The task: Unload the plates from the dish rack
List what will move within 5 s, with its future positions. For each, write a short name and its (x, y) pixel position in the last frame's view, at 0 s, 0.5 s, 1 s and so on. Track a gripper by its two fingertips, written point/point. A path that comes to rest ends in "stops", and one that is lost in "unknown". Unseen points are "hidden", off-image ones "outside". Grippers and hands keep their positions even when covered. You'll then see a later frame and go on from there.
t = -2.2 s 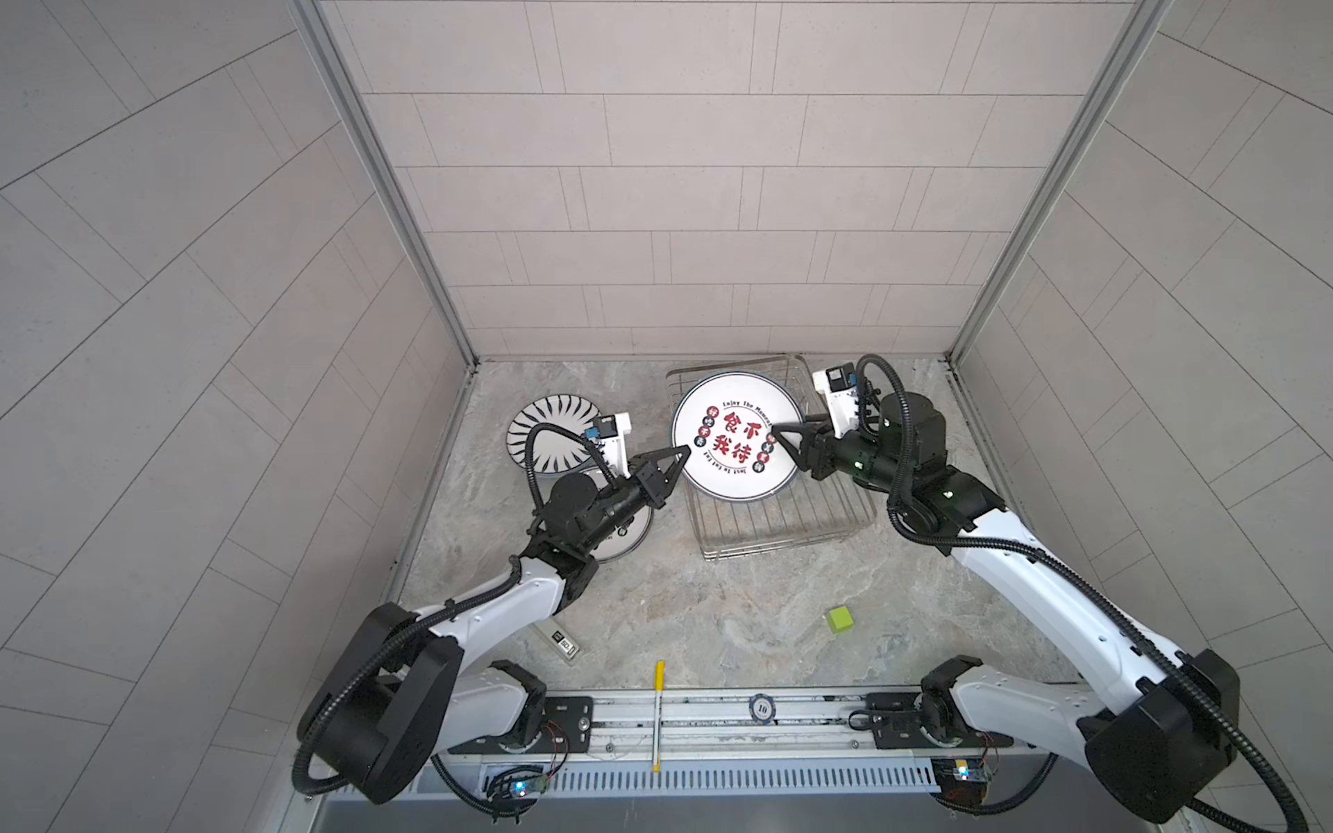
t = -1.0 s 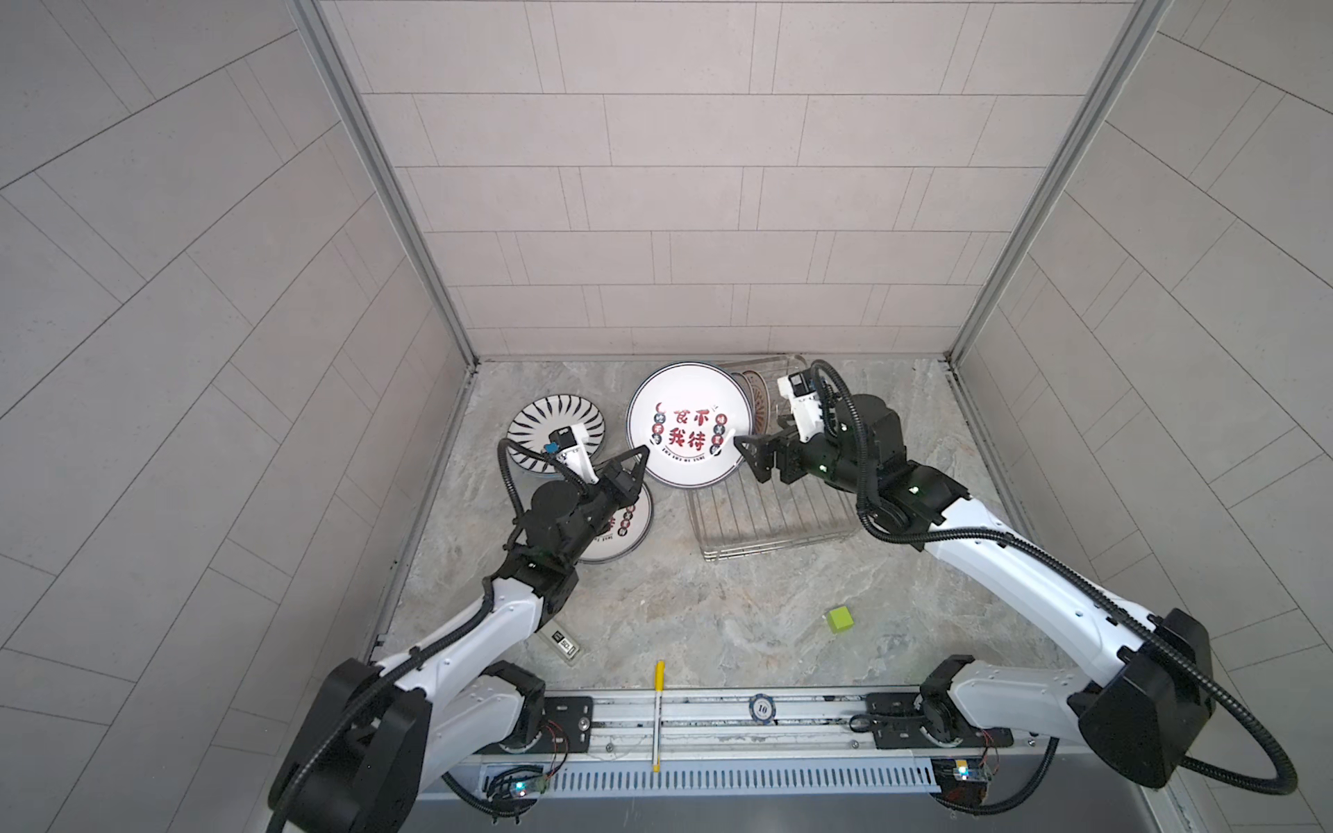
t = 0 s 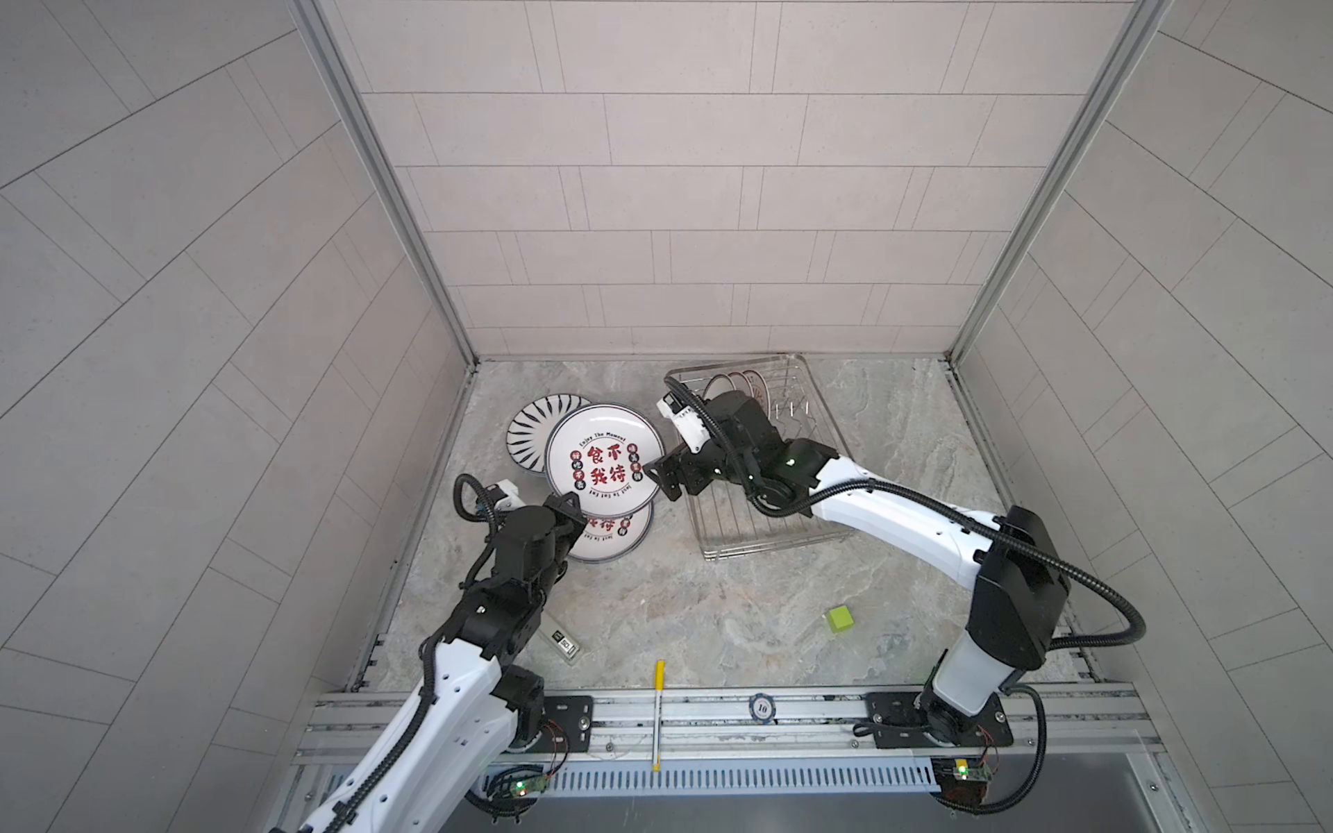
white plate with red characters: (604, 460) (598, 485) (594, 506) stops
left gripper: (575, 494)/(579, 500) (569, 513)/(575, 519) (567, 526)/(573, 533) (568, 529)/(575, 535) (572, 527)/(578, 535) (573, 523)/(583, 535) (567, 510)/(580, 524) (599, 463)/(602, 496) (646, 448)/(637, 492) (666, 450)/(656, 496) (666, 449)/(656, 496)
right gripper: (646, 466)/(673, 498) (637, 480)/(664, 507) (634, 488)/(661, 515) (631, 489)/(659, 515) (631, 489)/(658, 514) (633, 489)/(660, 514) (657, 470)/(678, 502) (696, 432)/(710, 466) (715, 408)/(727, 439) (708, 407)/(724, 430) (706, 413)/(722, 428)

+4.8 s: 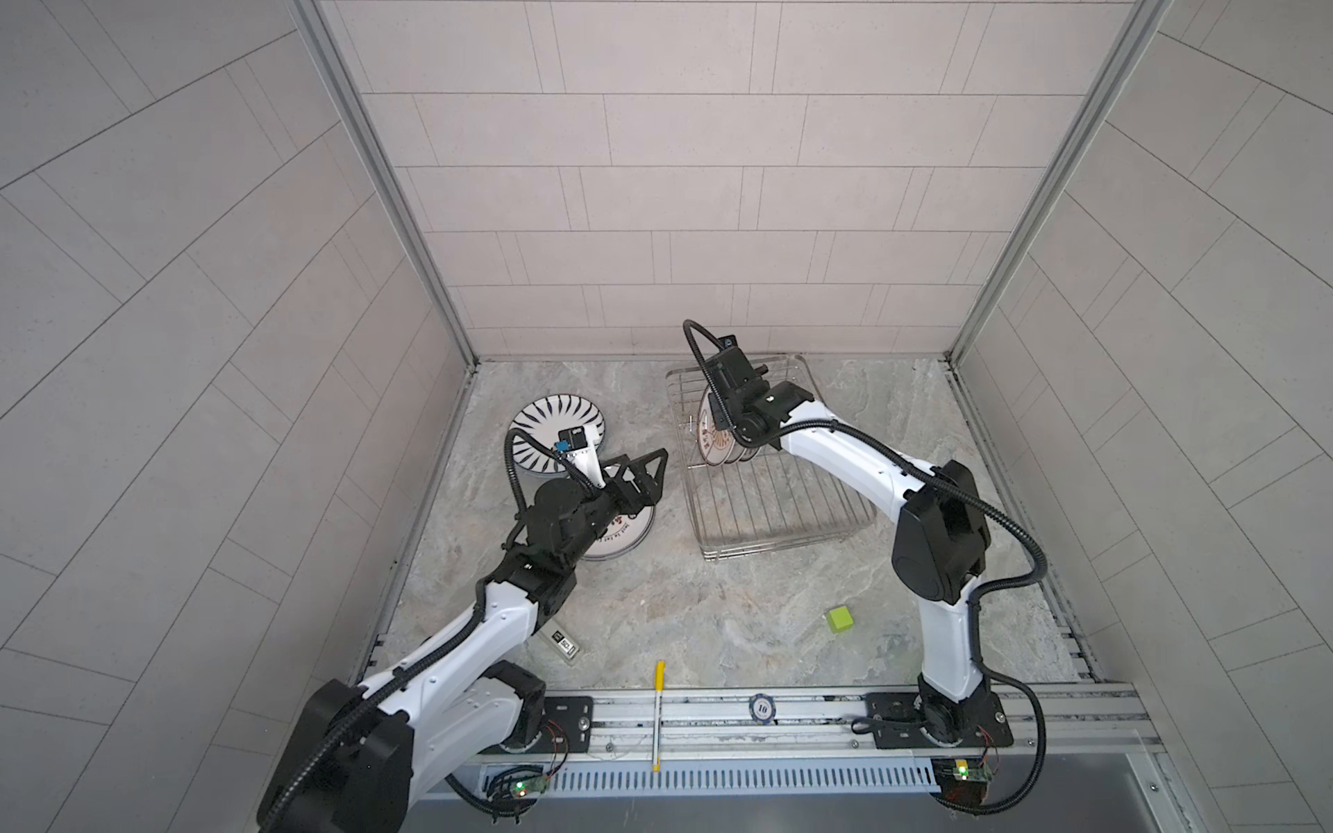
white plate with orange sunburst: (721, 419) (721, 419) (722, 417) (734, 411) (762, 404) (777, 423) (763, 440) (741, 450) (731, 454) (723, 453) (712, 452)
left gripper: (666, 450)/(656, 496) (666, 448)/(656, 496) (663, 450)/(655, 497) (659, 451)/(653, 498) (660, 448)/(654, 498) (671, 452)/(660, 502) (685, 458)/(667, 509) (694, 461)/(677, 498) (694, 460)/(685, 476) (687, 457)/(683, 467) (676, 458)/(672, 469)
right gripper: (706, 408)/(723, 429) (706, 419)/(721, 427) (711, 419)/(721, 423) (726, 415)/(732, 417) (756, 412)/(762, 414) (792, 418)/(797, 425) (790, 427)/(794, 435) (770, 434)/(774, 443) (759, 437)/(763, 446) (753, 439)/(761, 452) (745, 442)/(761, 469)

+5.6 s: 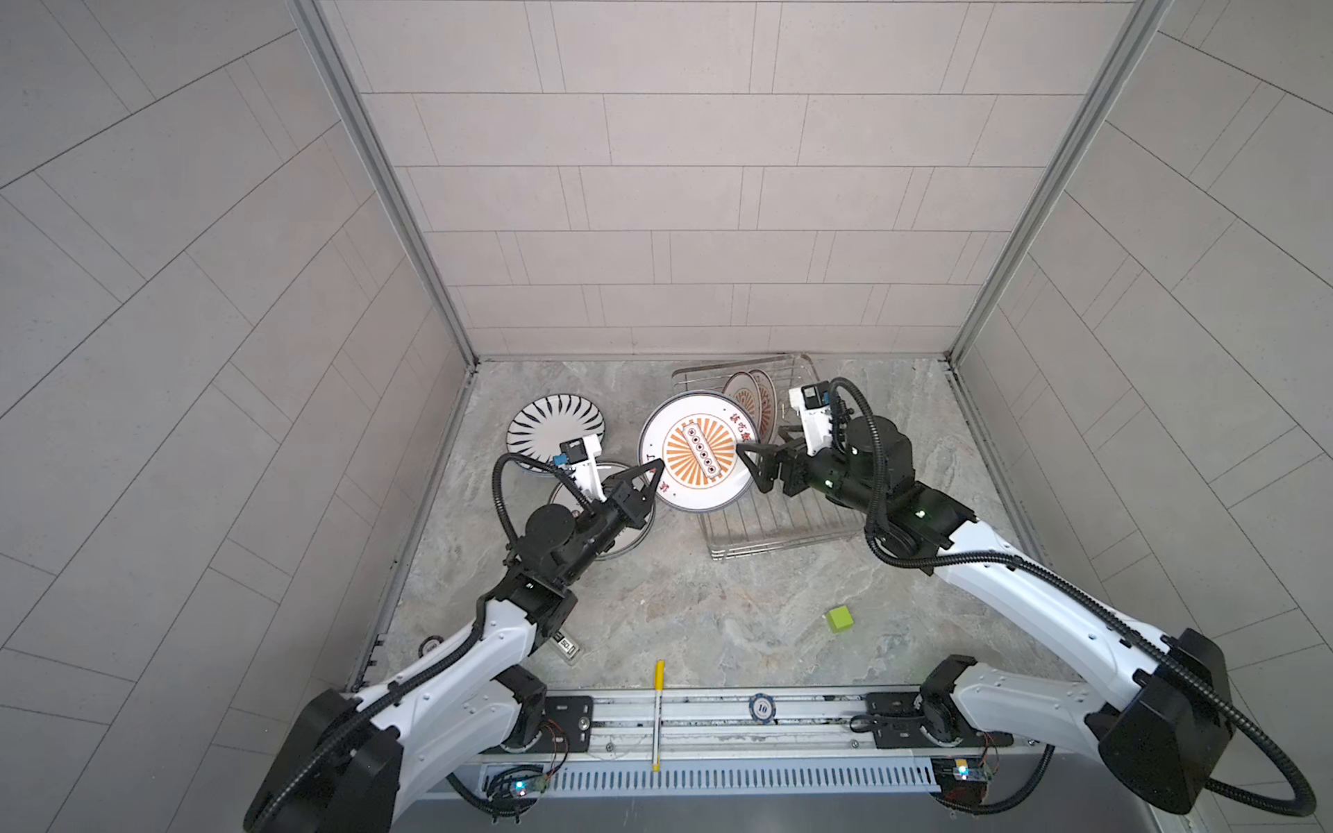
white plate with orange sunburst: (700, 450) (626, 446) (601, 468) (592, 493) (593, 500) stops
left gripper: (662, 460)/(658, 471) (595, 465)/(596, 477) (576, 491)/(578, 501) (571, 516)/(576, 524) (574, 523)/(578, 530) (578, 526)/(582, 533) (580, 527)/(585, 533) (580, 524)/(585, 532) (581, 521)/(585, 531) (581, 519)/(585, 531) (573, 506)/(583, 525)
right gripper: (735, 446)/(762, 489) (690, 459)/(717, 497) (649, 478)/(676, 513) (637, 484)/(664, 515) (636, 488)/(663, 520) (637, 491)/(664, 522) (637, 491)/(664, 523) (639, 491)/(664, 523) (642, 491)/(666, 523) (646, 491)/(669, 525) (660, 487)/(683, 521)

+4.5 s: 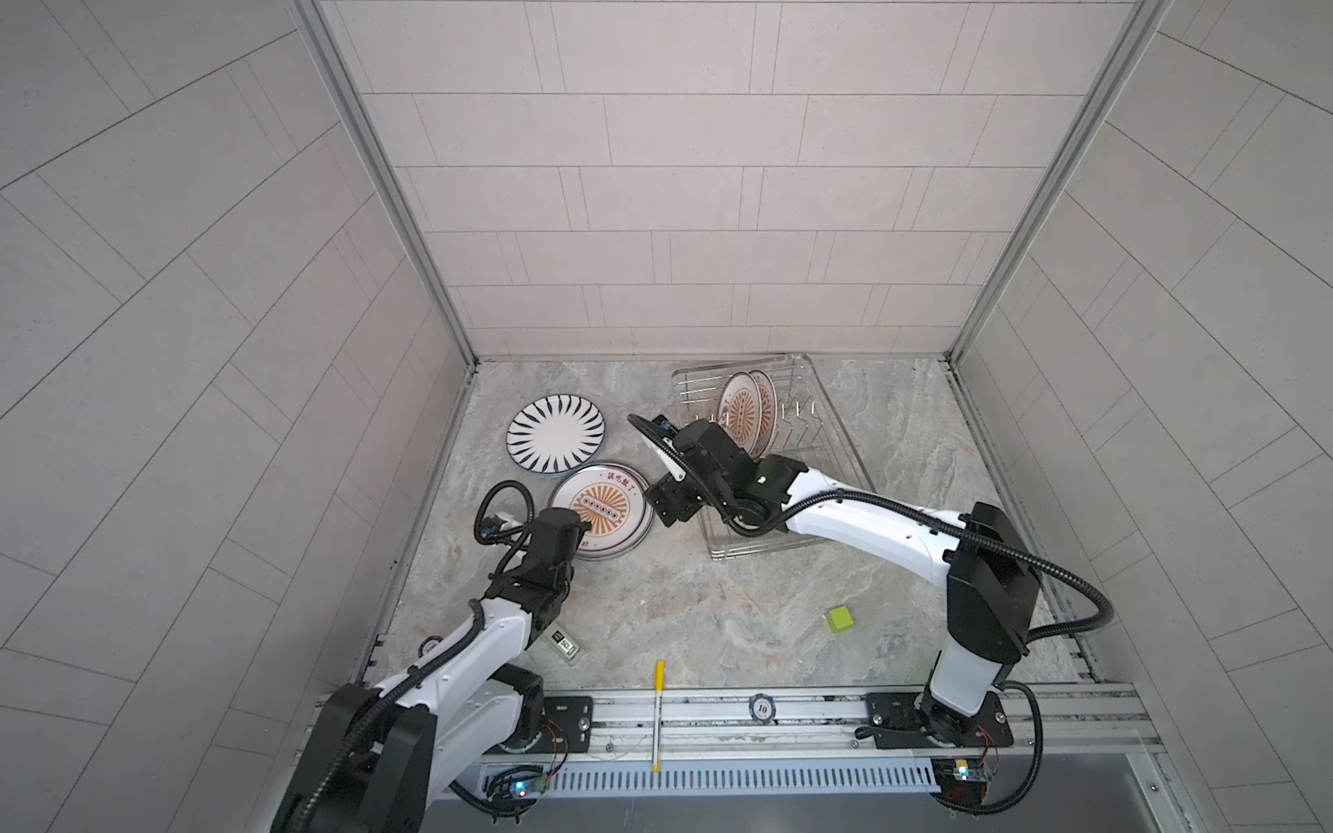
white plate with orange sunburst: (739, 416) (739, 416) (739, 416) (739, 416) (739, 416) (739, 416) (739, 416) (739, 416) (743, 415) (756, 411) (768, 413)
left gripper: (581, 519)/(585, 531) (573, 506)/(583, 525) (621, 482)/(623, 510) (669, 457)/(663, 494) (698, 452)/(687, 496) (702, 454)/(689, 500) (699, 451)/(689, 499) (697, 451)/(687, 499) (695, 453)/(684, 502) stops
right gripper: (646, 491)/(669, 525) (660, 487)/(683, 521) (690, 452)/(708, 485) (719, 416)/(732, 450) (731, 398)/(744, 429) (729, 399)/(742, 427) (729, 402)/(742, 429) (731, 407)/(741, 426) (735, 416)/(743, 422) (751, 416)/(757, 421) (769, 416)/(775, 423)

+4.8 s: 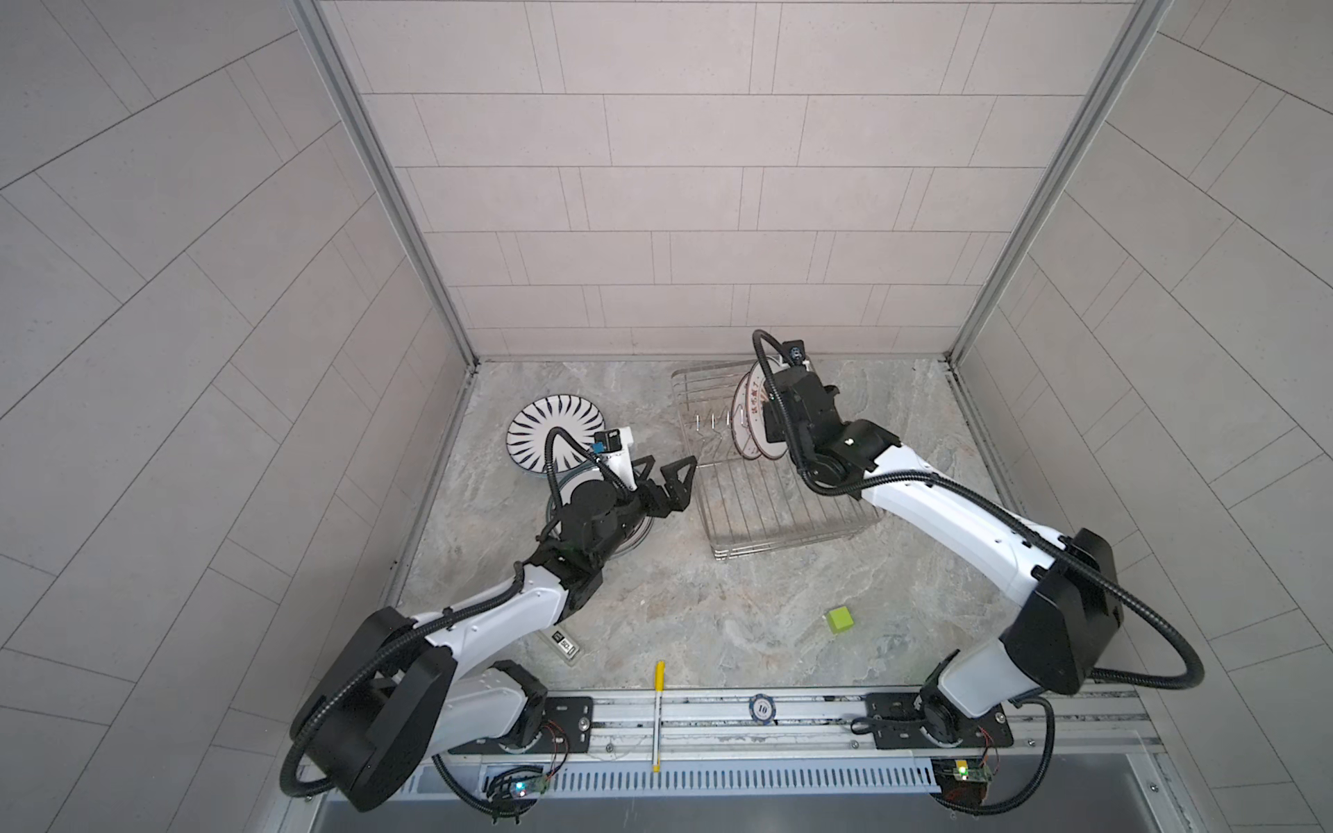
white plate with orange sunburst: (771, 408) (762, 422) (753, 435) (735, 442) (720, 444) (713, 444) (709, 444) (706, 445) (699, 446) (682, 448) (636, 452)
left gripper: (694, 456)/(683, 506) (696, 468)/(680, 518) (699, 479)/(677, 529) (696, 472)/(679, 507) (690, 464)/(681, 484) (686, 459)/(681, 472) (682, 454)/(679, 465) (681, 456)/(677, 466) (674, 456)/(671, 466) (657, 460)/(655, 470) (615, 470)/(615, 480)
right gripper: (766, 414)/(773, 421) (775, 419)/(781, 427) (784, 424)/(788, 432) (770, 427)/(774, 436) (757, 428)/(761, 436) (750, 427)/(755, 435) (746, 427)/(750, 435) (737, 432)/(748, 450) (733, 442)/(762, 481) stops

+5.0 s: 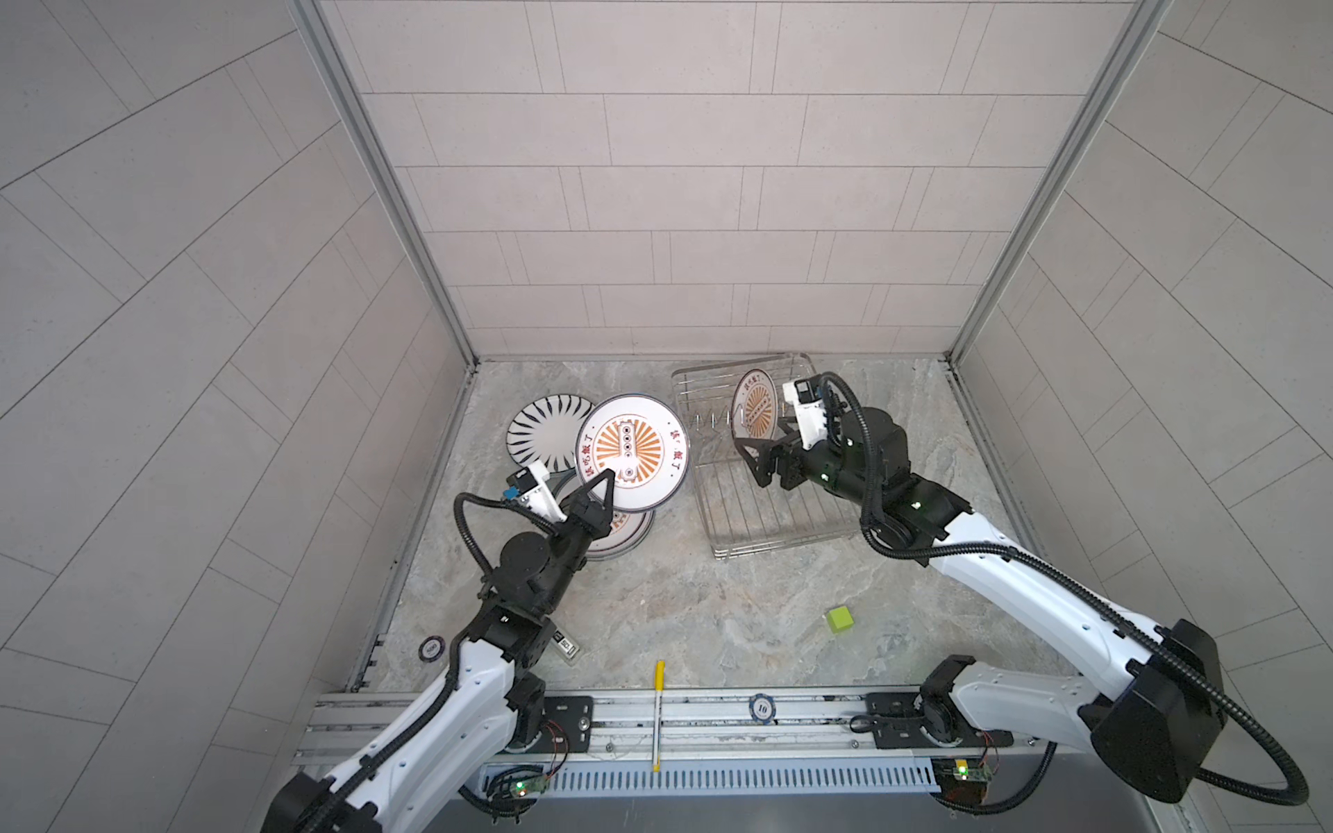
white plate with orange sunburst: (633, 452) (600, 466) (595, 480) (590, 494) (586, 506) stops
left gripper: (612, 471)/(612, 481) (583, 487)/(585, 498) (580, 502)/(583, 512) (577, 516)/(581, 525) (575, 528)/(579, 537) (578, 523)/(582, 534) (578, 515)/(585, 531) (575, 505)/(589, 525) (575, 500)/(591, 523) stops
right gripper: (735, 441)/(762, 485) (673, 466)/(706, 504) (659, 474)/(689, 508) (645, 481)/(673, 511) (633, 487)/(658, 515) (633, 487)/(660, 516) (634, 488)/(661, 518) (637, 489)/(662, 519) (637, 489)/(662, 519) (641, 488)/(666, 517) (649, 484)/(674, 515)

